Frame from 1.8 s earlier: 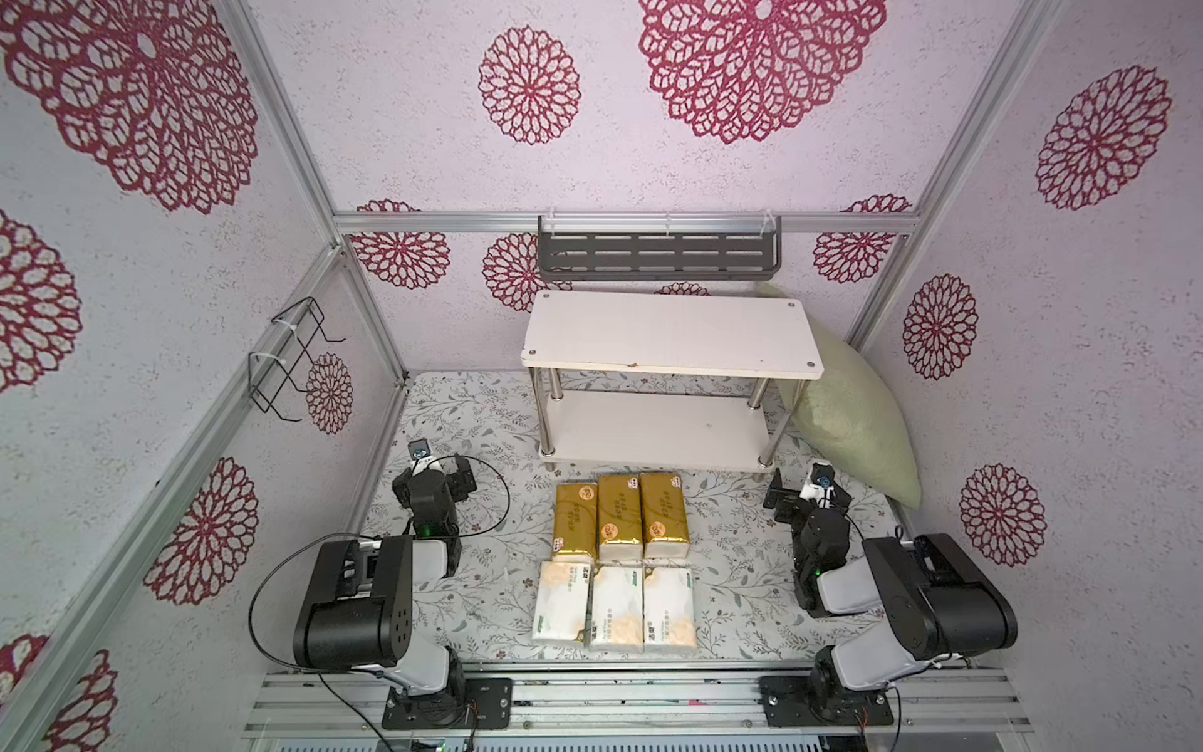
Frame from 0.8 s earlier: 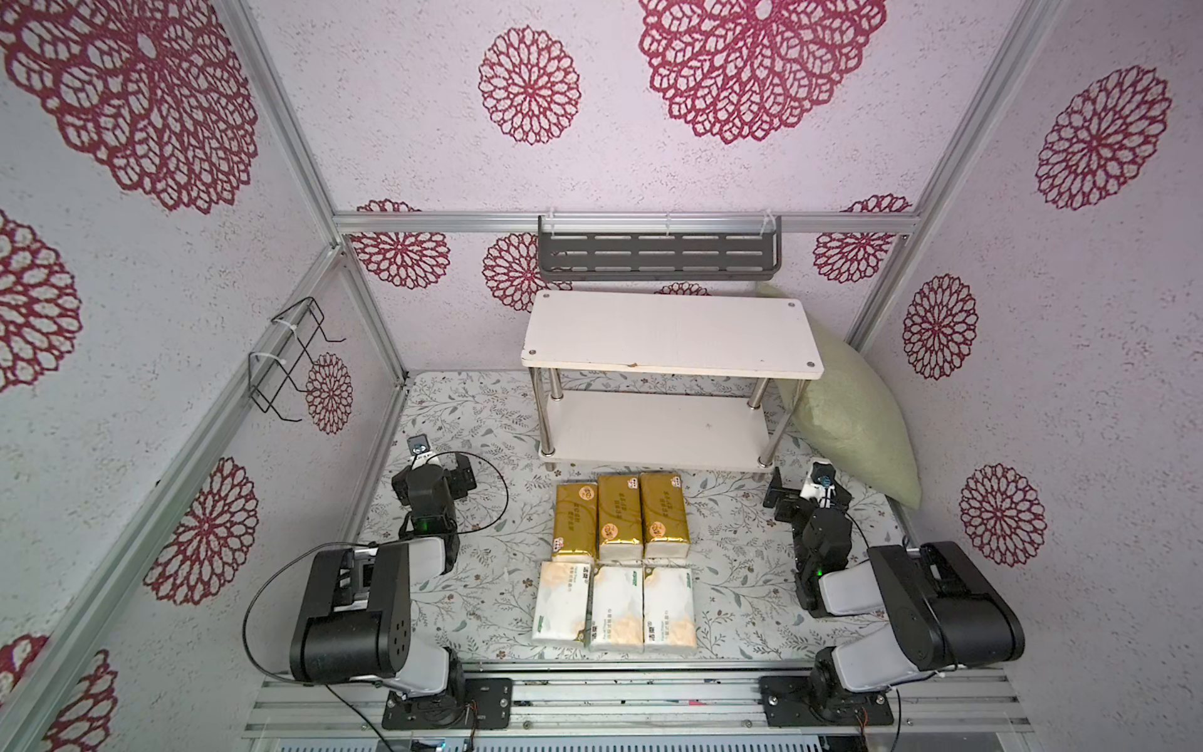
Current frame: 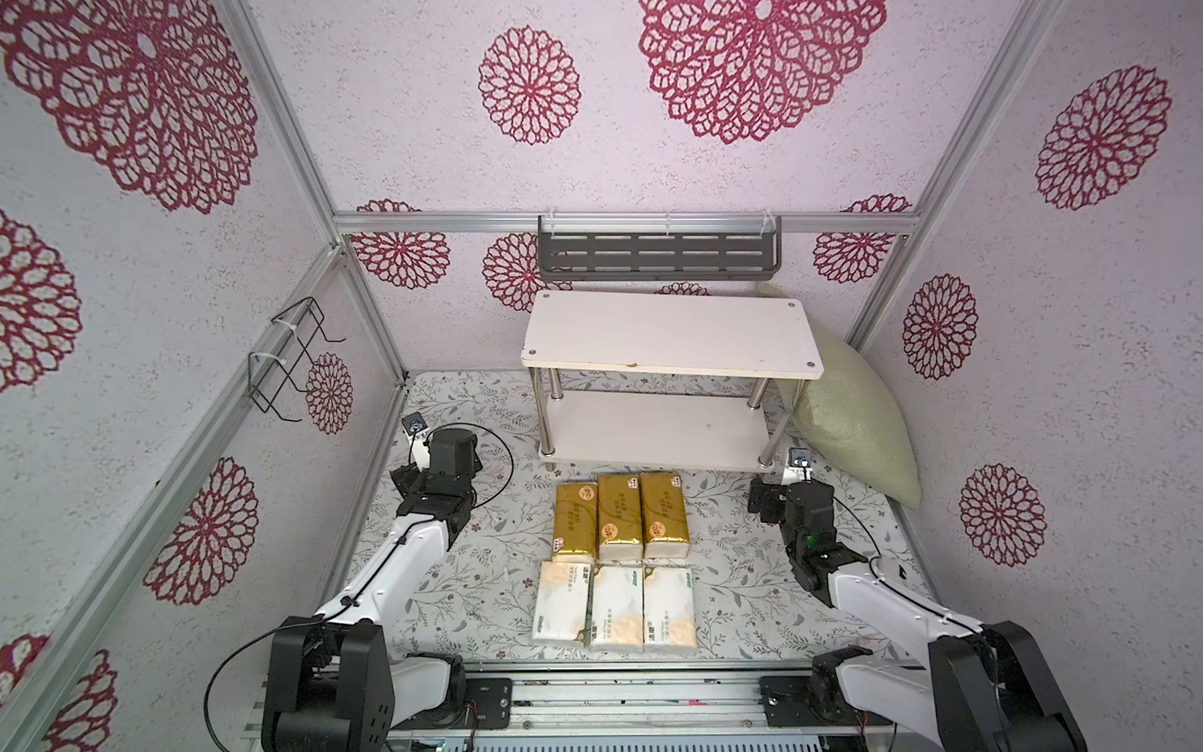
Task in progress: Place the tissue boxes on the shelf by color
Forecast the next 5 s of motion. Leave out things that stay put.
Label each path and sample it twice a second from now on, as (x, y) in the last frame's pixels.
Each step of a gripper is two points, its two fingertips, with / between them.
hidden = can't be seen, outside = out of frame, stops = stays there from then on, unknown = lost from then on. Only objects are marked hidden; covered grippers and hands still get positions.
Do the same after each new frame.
gold tissue pack: (664, 517) (664, 517) (664, 517) (664, 517) (664, 517) (664, 517) (664, 517) (668, 518) (678, 512) (702, 492) (727, 472)
robot's left gripper: (407, 471)/(453, 446) (386, 498)/(430, 465) (396, 508)/(437, 472) (401, 512)/(441, 476) (399, 510)/(439, 472) (402, 510)/(442, 472) stops
robot's right gripper: (756, 478)/(807, 481) (729, 497)/(779, 499) (681, 513)/(729, 511) (653, 515)/(699, 512) (640, 519)/(687, 517) (644, 526)/(691, 526) (644, 529)/(690, 531) (651, 532)/(692, 533) (664, 527)/(704, 529) (684, 507)/(725, 509) (712, 488)/(753, 492)

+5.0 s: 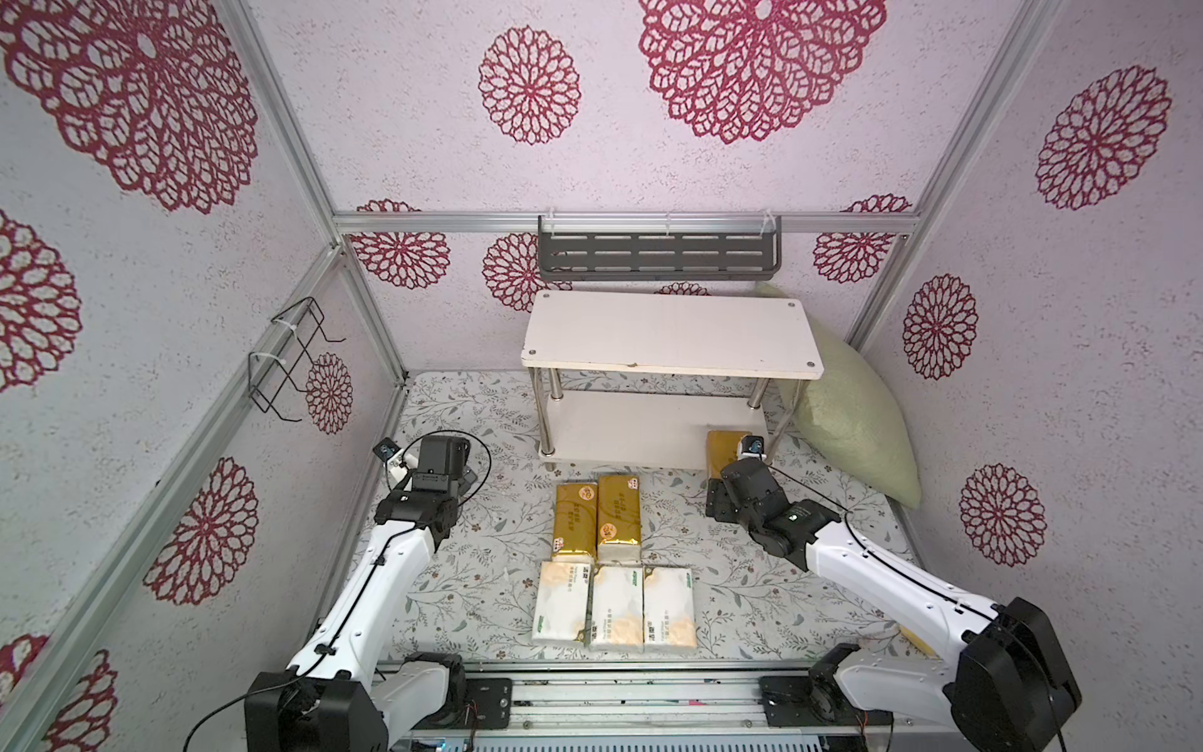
gold tissue pack: (727, 472) (733, 451) (735, 434) (729, 428) stops
robot's right gripper: (712, 488)/(753, 492) (716, 465)/(755, 469) (718, 446)/(756, 451) (714, 442)/(751, 446) (711, 436)/(747, 441) (709, 429)/(745, 435) (703, 428)/(746, 434) (706, 420)/(751, 428) (705, 426)/(750, 432) (677, 442)/(723, 443) (625, 497)/(671, 490)

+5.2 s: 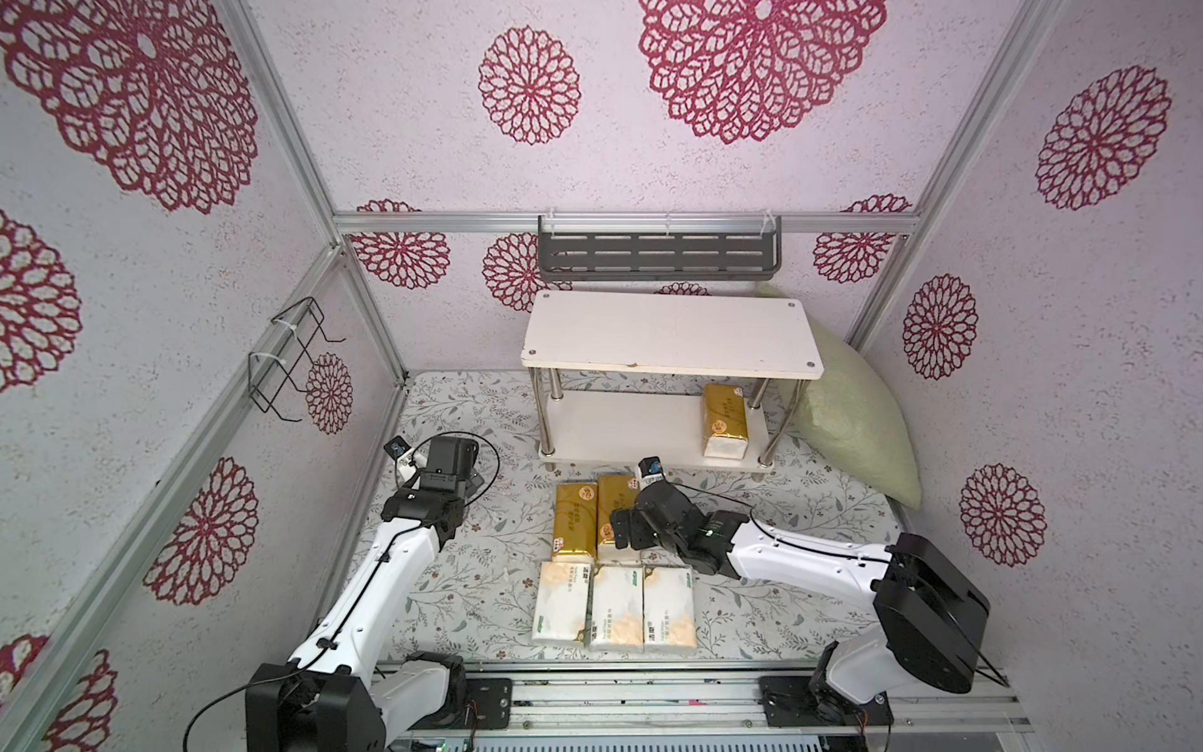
gold tissue pack: (620, 517) (620, 517) (619, 516) (621, 515) (623, 515) (625, 515) (626, 513) (630, 508) (642, 484) (661, 441) (658, 432)
robot's right gripper: (612, 519)/(657, 510) (599, 526)/(644, 518) (594, 527)/(639, 520) (600, 528)/(646, 521) (615, 533)/(661, 526) (611, 531)/(655, 522) (613, 532)/(652, 523) (620, 527)/(658, 518) (632, 500)/(669, 494) (647, 455)/(684, 455) (645, 444)/(682, 447)

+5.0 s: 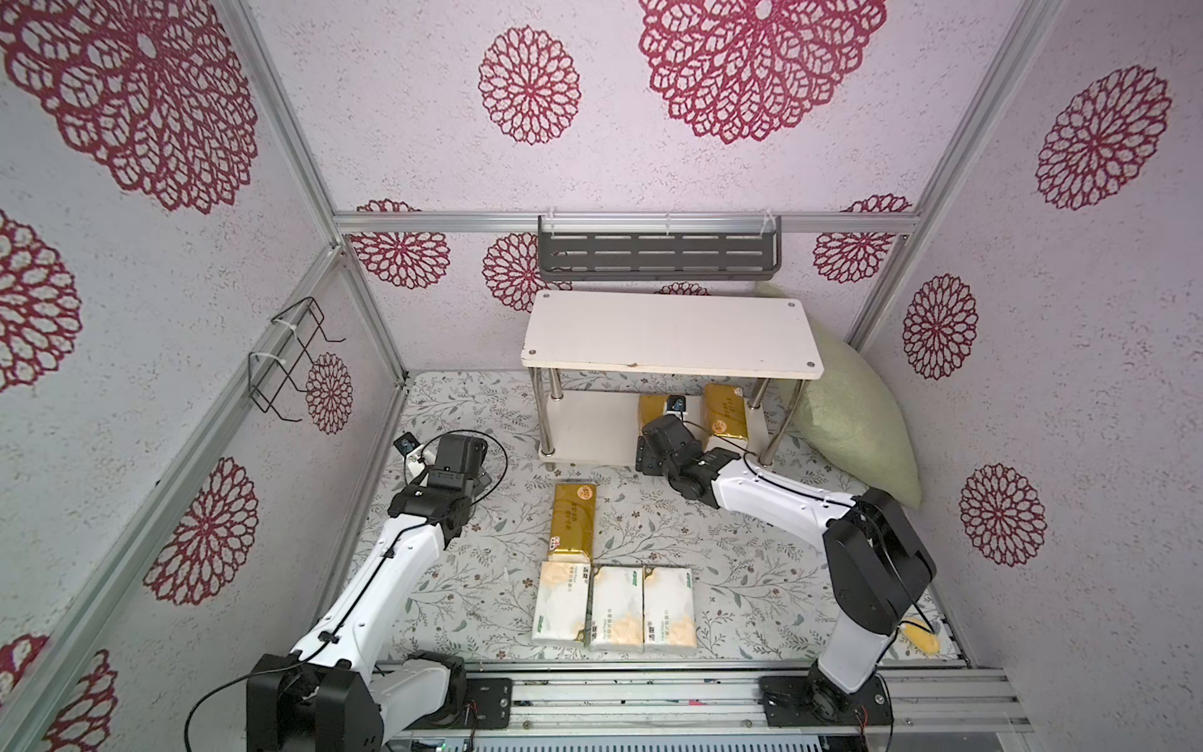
robot's left gripper: (423, 503)/(465, 471) (422, 501)/(465, 469) (420, 501)/(464, 469) (419, 501)/(463, 468) (419, 501)/(463, 468) (419, 501)/(463, 468) (420, 501)/(463, 469) (465, 501)/(513, 479) (519, 517)/(569, 510) (543, 533)/(592, 532) (543, 547)/(591, 547)
robot's right gripper: (645, 445)/(681, 448) (650, 435)/(685, 439) (643, 429)/(678, 434) (639, 427)/(675, 431) (636, 427)/(678, 432) (635, 426)/(679, 431) (636, 412)/(682, 418) (640, 429)/(688, 429) (667, 478)/(716, 474) (679, 508)/(728, 505) (675, 506)/(723, 503)

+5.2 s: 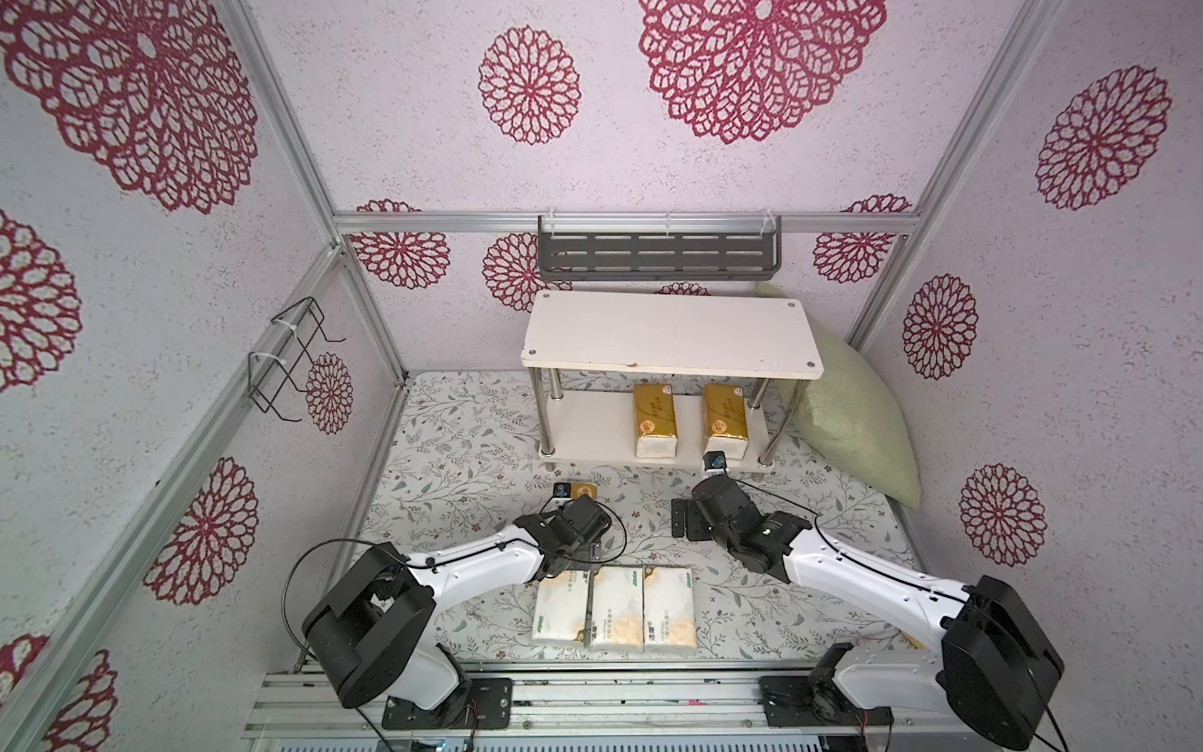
gold tissue pack: (573, 521) (573, 521) (572, 516) (571, 511) (579, 473) (585, 438) (583, 425) stops
robot's left gripper: (542, 550)/(589, 550) (543, 540)/(589, 541) (548, 539)/(584, 541) (546, 528)/(583, 529) (565, 479)/(603, 481) (563, 457)/(598, 458) (562, 440)/(595, 440) (566, 432)/(598, 431) stops

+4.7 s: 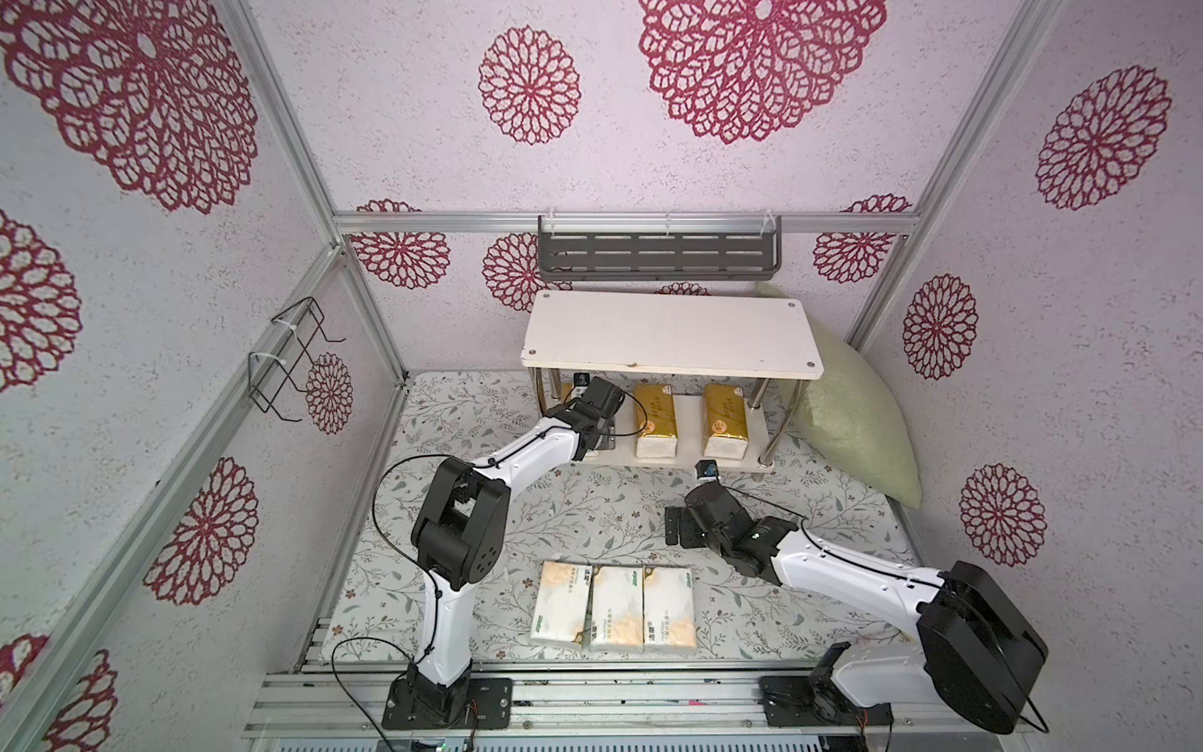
white tissue pack: (562, 602) (562, 602) (562, 602) (562, 602) (562, 602) (562, 602) (562, 602) (562, 602) (562, 597) (568, 566) (569, 539)
robot's left gripper: (558, 432)/(599, 431) (557, 431)/(601, 432) (562, 424)/(608, 427) (565, 431)/(613, 435) (564, 468)/(615, 471) (536, 536)/(588, 538) (528, 589)/(580, 591) (536, 605)/(587, 609) (537, 608)/(589, 615) (544, 571)/(590, 577) (543, 542)/(588, 546)
robot's right gripper: (667, 517)/(714, 514) (666, 517)/(713, 515) (667, 518)/(713, 515) (667, 520)/(714, 517) (677, 508)/(725, 507) (697, 496)/(746, 499) (690, 502)/(738, 502) (687, 501)/(734, 502) (684, 499)/(731, 500) (683, 503)/(730, 504) (685, 511)/(732, 511)

